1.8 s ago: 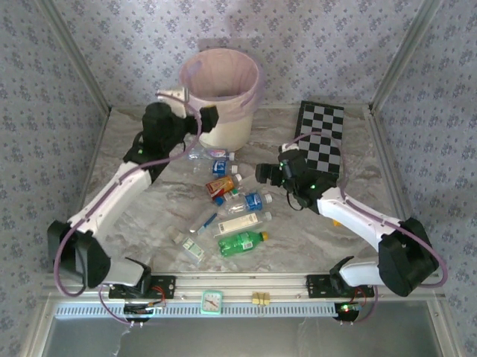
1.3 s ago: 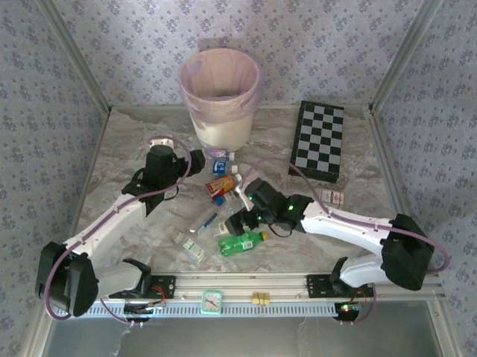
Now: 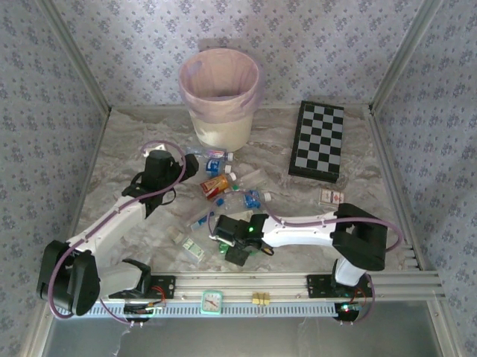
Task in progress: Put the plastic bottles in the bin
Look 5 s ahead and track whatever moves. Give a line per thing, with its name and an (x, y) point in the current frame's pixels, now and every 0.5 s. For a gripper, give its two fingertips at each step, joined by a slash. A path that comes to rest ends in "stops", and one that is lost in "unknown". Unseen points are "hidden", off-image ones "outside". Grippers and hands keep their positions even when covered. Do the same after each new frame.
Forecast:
green soda bottle with yellow cap: (243, 248) (240, 243) (230, 209) (222, 129) (215, 72) (215, 72) hidden hidden hidden hidden hidden
robot's left gripper: (169, 170)/(192, 160) (163, 171)/(185, 159) (146, 178)/(165, 162) (144, 181)/(163, 164) (146, 183)/(164, 167) (146, 184)/(164, 167) (147, 184)/(165, 168) (148, 186)/(167, 170) (163, 207)/(186, 195) (165, 243)/(190, 234) (175, 250)/(200, 239)
robot's right gripper: (234, 255)/(242, 234) (235, 252)/(240, 237) (221, 215)/(229, 202) (213, 132)/(225, 122) (208, 74)/(221, 67) (209, 75)/(221, 69) (204, 81)/(226, 70) (203, 87)/(229, 74) (234, 126)/(262, 117) (258, 154)/(286, 151) (260, 153)/(288, 151)

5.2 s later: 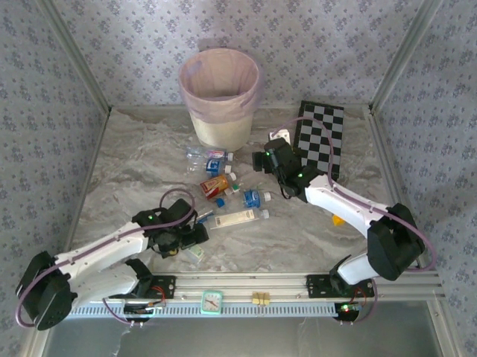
small clear bottle with green-white label: (188, 245) (186, 246) (177, 236) (164, 198) (162, 129) (179, 75) (203, 67) (217, 80) hidden hidden hidden
robot's left gripper: (177, 249)/(202, 239) (178, 250)/(198, 244) (173, 239)/(187, 233) (155, 203)/(168, 195) (144, 126)/(158, 119) (170, 62)/(185, 59) (202, 57)/(216, 60) (209, 73)/(227, 77) (213, 72)/(236, 79) (193, 101)/(218, 108) (179, 163)/(203, 163)
robot's right gripper: (260, 154)/(288, 151) (262, 154)/(290, 152) (262, 155)/(290, 153) (262, 157)/(289, 154) (260, 157)/(287, 155) (261, 162)/(287, 159) (262, 162)/(289, 160) (264, 164)/(291, 162) (264, 165)/(291, 164) (262, 163)/(288, 163) (260, 162)/(284, 166)

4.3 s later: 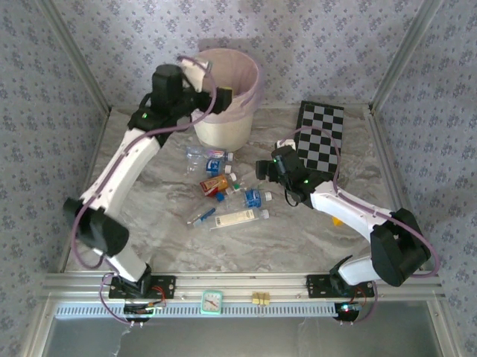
clear bottle with blue cap: (203, 212) (203, 212) (203, 212) (204, 212) (203, 212) (200, 211) (193, 195) (196, 149) (208, 88) (219, 70) (229, 82)
robot's left gripper: (203, 82)/(228, 90) (182, 147)/(207, 148) (178, 188)/(201, 187) (188, 206)/(210, 207) (195, 211)/(214, 215) (195, 212)/(208, 215) (192, 201)/(204, 202) (181, 152)/(192, 151) (198, 74)/(210, 75) (214, 59)/(226, 61) (214, 75)/(232, 79)
robot's right gripper: (263, 164)/(289, 163) (259, 161)/(285, 164) (260, 163)/(284, 168) (259, 164)/(283, 170) (260, 164)/(284, 169) (261, 164)/(285, 170) (262, 164)/(285, 171) (263, 166)/(286, 173) (268, 170)/(291, 177) (275, 173)/(297, 180) (276, 173)/(299, 180)

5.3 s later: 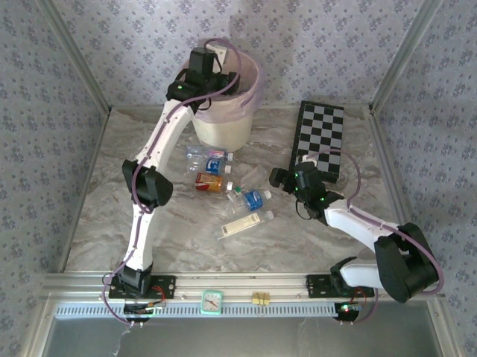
tall clear bottle with cream label: (243, 225) (243, 225) (243, 225) (240, 223) (234, 219) (230, 216) (229, 218) (227, 220) (227, 223) (233, 223) (245, 183)
blue-label water bottle with white cap: (248, 202) (248, 202) (248, 202) (248, 201) (247, 198) (245, 195) stops
robot's left gripper: (213, 74)/(234, 78) (197, 90)/(224, 94) (181, 150)/(205, 148) (181, 168)/(203, 162) (174, 169)/(198, 162) (171, 168)/(195, 161) (170, 168)/(194, 161) (166, 172)/(189, 164) (161, 173)/(185, 165) (152, 177)/(176, 167) (144, 178)/(168, 165)
robot's right gripper: (276, 173)/(298, 180) (263, 180)/(286, 186) (255, 196)/(280, 202) (241, 217)/(266, 224) (231, 211)/(255, 219) (232, 204)/(256, 213) (226, 206)/(251, 214) (224, 211)/(247, 221) (230, 211)/(247, 220) (239, 210)/(254, 219) (248, 180)/(263, 188)

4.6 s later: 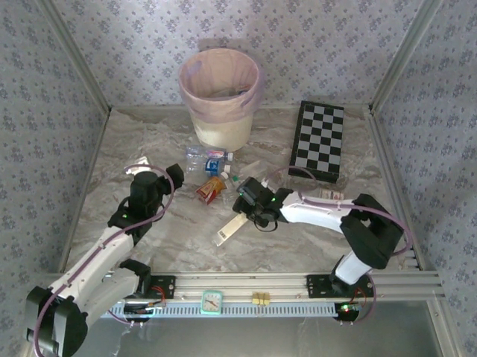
tall clear bottle with cream label: (235, 223) (248, 172) (251, 120) (238, 72) (225, 69) (221, 83) (218, 86) (213, 85) (209, 84) stops
robot's left gripper: (150, 177)/(174, 166) (144, 179)/(167, 166) (141, 182)/(164, 169) (141, 183)/(163, 169) (142, 183)/(164, 169) (143, 184)/(165, 170) (148, 185)/(170, 172) (151, 183)/(172, 170) (156, 180)/(177, 167) (162, 177)/(182, 165) (162, 177)/(183, 166)
robot's right gripper: (240, 208)/(255, 217) (250, 167)/(266, 175) (261, 102)/(277, 110) (247, 44)/(262, 51) (230, 54)/(245, 58) (213, 61)/(237, 63) (226, 55)/(254, 54) (227, 82)/(253, 83) (240, 141)/(268, 144) (251, 185)/(274, 199) (240, 184)/(257, 203)

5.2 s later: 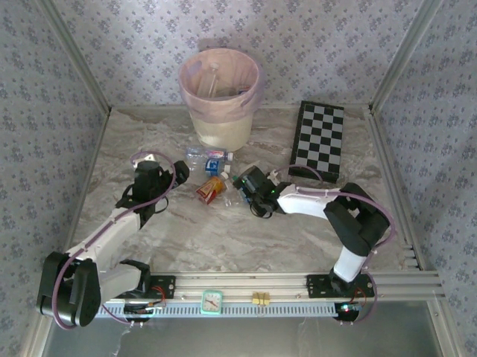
blue-label water bottle with white cap: (245, 194) (247, 195) (249, 196) (255, 155) (240, 116) (224, 78) (221, 80) (222, 93) stops
robot's left gripper: (162, 178)/(182, 166) (161, 179)/(182, 167) (160, 179)/(181, 167) (158, 179)/(179, 167) (158, 179)/(179, 167) (155, 178)/(176, 166) (155, 178)/(176, 167) (155, 178)/(177, 167) (161, 179)/(182, 168) (180, 183)/(202, 178) (197, 192)/(220, 191)
robot's right gripper: (240, 185)/(255, 204) (244, 189)/(256, 204) (246, 188)/(256, 199) (252, 148)/(266, 153) (246, 83)/(263, 84) (213, 62)/(229, 60) (213, 69)/(230, 70) (220, 62)/(244, 65) (241, 64)/(268, 64) (263, 121)/(290, 124) (272, 141)/(298, 147)

